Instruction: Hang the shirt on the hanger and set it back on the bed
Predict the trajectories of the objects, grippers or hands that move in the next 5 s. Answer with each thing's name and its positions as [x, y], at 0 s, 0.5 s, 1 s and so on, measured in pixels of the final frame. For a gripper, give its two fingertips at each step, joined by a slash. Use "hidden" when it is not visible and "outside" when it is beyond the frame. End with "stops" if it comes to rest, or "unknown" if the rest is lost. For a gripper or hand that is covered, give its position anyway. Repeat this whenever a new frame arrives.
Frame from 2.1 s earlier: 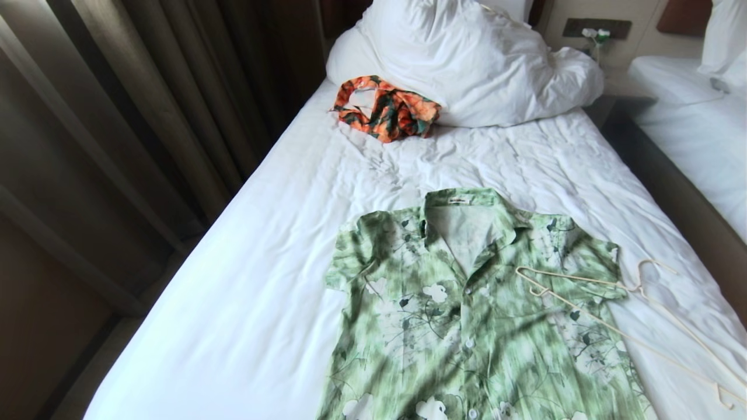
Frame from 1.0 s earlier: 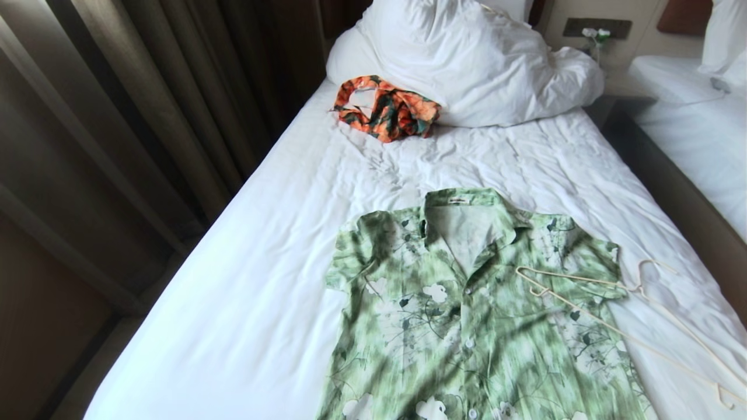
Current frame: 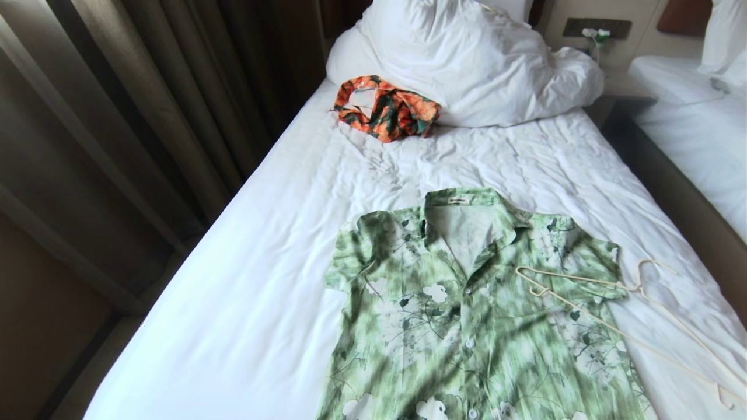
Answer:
cream wire hanger: [640, 324] [640, 324] [640, 324] [640, 324] [640, 324] [640, 324] [639, 324] [636, 324] [630, 324] [624, 324] [623, 321]
robot's right gripper: outside [686, 283]/[687, 283] [705, 297]/[706, 297] [699, 311]/[726, 322] [690, 307]/[714, 328] [677, 317]/[698, 338] [656, 306]/[667, 328] [630, 305]/[639, 325] [616, 304]/[625, 321] [617, 307]/[625, 321] [623, 314]/[624, 314]

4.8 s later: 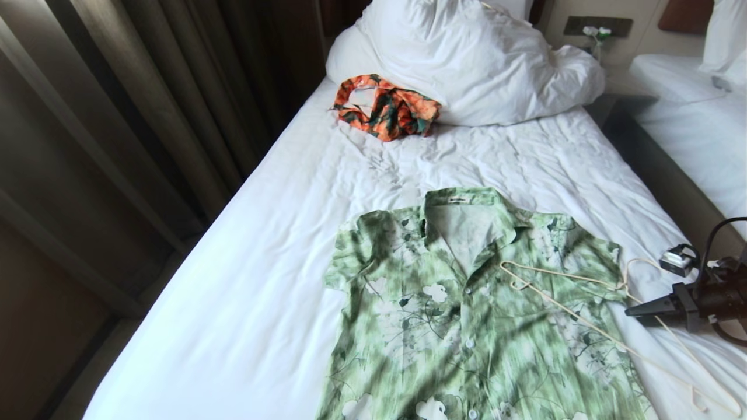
cream wire hanger: [620, 323] [631, 315] [652, 301] [667, 285] [674, 267] [680, 259] [682, 257] [684, 256] [687, 247] [689, 239] [692, 232]
robot's left gripper: outside outside outside outside outside outside outside outside [128, 393]/[129, 394] [244, 306]/[245, 306] [336, 263]/[336, 263]
robot's right gripper: [619, 310]/[624, 319] [638, 309]/[638, 310] [667, 296]/[667, 297] [677, 284]/[677, 284] [684, 258]/[684, 256] [688, 259]/[687, 257] [684, 252]/[683, 250] [681, 256]/[680, 254] [680, 247]/[680, 244] [683, 235]/[683, 233] [684, 227]/[683, 225]

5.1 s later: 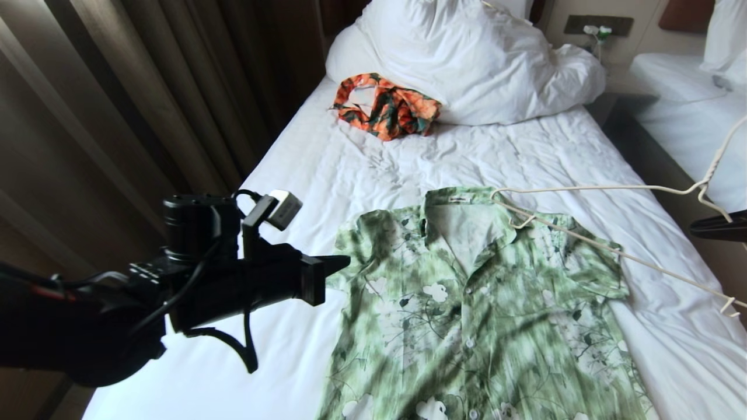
cream wire hanger: [692, 231] [693, 230] [694, 230] [694, 232] [694, 234] [694, 235] [693, 237] [666, 239] [640, 239] [615, 238] [590, 237]
robot's left gripper: [346, 261]/[346, 261] [399, 238]/[400, 238] [413, 229]/[418, 231] [410, 220]/[437, 232] [409, 216]/[443, 230] [415, 222]/[437, 230] [425, 223]/[426, 223] [428, 216]/[429, 216] [432, 211]/[433, 211] [438, 200]/[440, 201] [490, 205]/[492, 206]
robot's right gripper: [682, 226]/[682, 224] [673, 226]/[673, 224] [683, 226]/[683, 224] [683, 227]/[683, 225] [680, 229]/[680, 227] [682, 230]/[682, 228] [680, 233]/[680, 231] [668, 238]/[668, 236] [634, 237]/[634, 235] [603, 236]/[603, 234] [591, 237]/[591, 235]

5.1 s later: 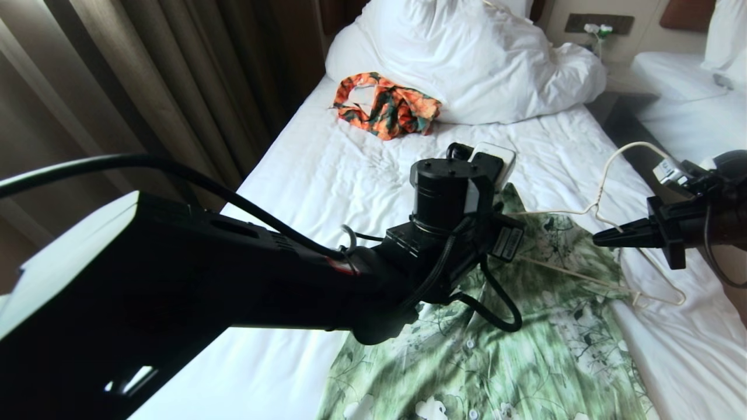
green floral shirt: [486, 317] [490, 321] [493, 325] [496, 329] [497, 331] stops
cream wire hanger: [587, 237] [581, 236] [579, 236] [571, 250] [560, 263] [554, 271] [546, 278] [542, 280] [541, 281] [538, 281] [533, 281]
robot's left gripper: [496, 205]/[498, 206] [543, 222]/[545, 223] [601, 235]/[604, 236] [610, 253]/[613, 255] [588, 248]/[611, 261] [585, 265]/[654, 312] [579, 321]/[659, 390] [531, 325]/[607, 391] [506, 320]/[508, 322] [457, 273]/[478, 287] [455, 263]/[497, 299]
robot's right gripper: [589, 237]/[589, 235] [584, 231]/[583, 229] [573, 241]/[572, 238] [564, 259]/[563, 256] [556, 271]/[555, 268] [549, 276]/[548, 274] [549, 272]/[548, 269] [549, 277]/[548, 274] [548, 276]/[547, 273] [546, 275]/[545, 272] [541, 274]/[540, 271]

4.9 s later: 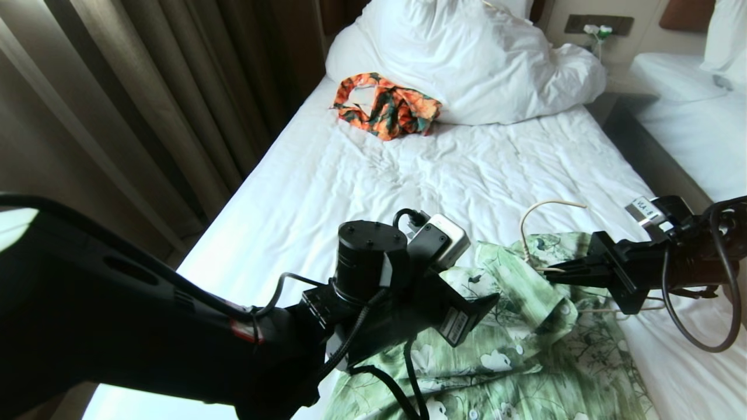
cream wire hanger: [533, 281] [532, 281] [531, 281] [530, 281] [530, 283] [530, 279] [540, 284] [537, 281] [528, 274] [523, 264] [512, 253]
robot's left gripper: [453, 262]/[494, 296] [463, 249]/[509, 287] [468, 252]/[516, 291] [477, 256]/[519, 291] [493, 273]/[500, 279] [495, 271]/[502, 276] [498, 262]/[503, 266] [509, 262]/[513, 264] [516, 270]/[519, 273] [510, 264]/[513, 267] [501, 250]/[504, 253]
robot's right gripper: [542, 274]/[541, 271] [540, 276]/[539, 273] [539, 274]/[538, 272] [539, 274]/[538, 272] [539, 273]/[538, 271] [543, 280]/[537, 265] [579, 289]/[558, 251] [636, 278]/[611, 244] [648, 261]/[628, 227] [664, 249]/[652, 231] [665, 249]/[665, 249]

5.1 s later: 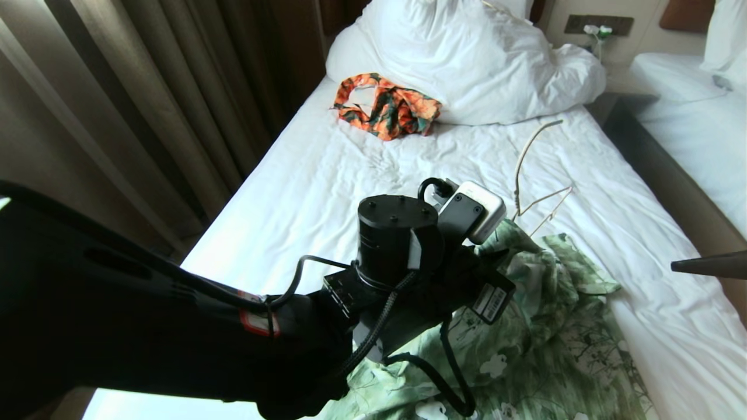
cream wire hanger: [509, 251] [509, 247] [509, 244] [509, 242] [508, 242] [508, 243] [508, 243] [508, 244] [508, 244] [502, 254] [496, 264]
robot's left gripper: [499, 247]/[503, 250] [499, 237]/[503, 240] [499, 238]/[503, 241] [499, 241]/[503, 243] [499, 242]/[503, 244] [498, 242]/[502, 245] [497, 242]/[501, 245] [498, 244]/[502, 246] [498, 242]/[502, 245] [496, 242]/[500, 245] [488, 260]/[492, 263]
robot's right gripper: [666, 262]/[666, 261] [660, 252]/[660, 252] [625, 277]/[625, 277] [592, 271]/[593, 271] [554, 263]/[555, 262] [539, 267]/[550, 257] [520, 276]/[533, 261] [517, 279]/[531, 262] [517, 276]/[527, 263] [525, 267]/[525, 267] [553, 256]/[554, 255]

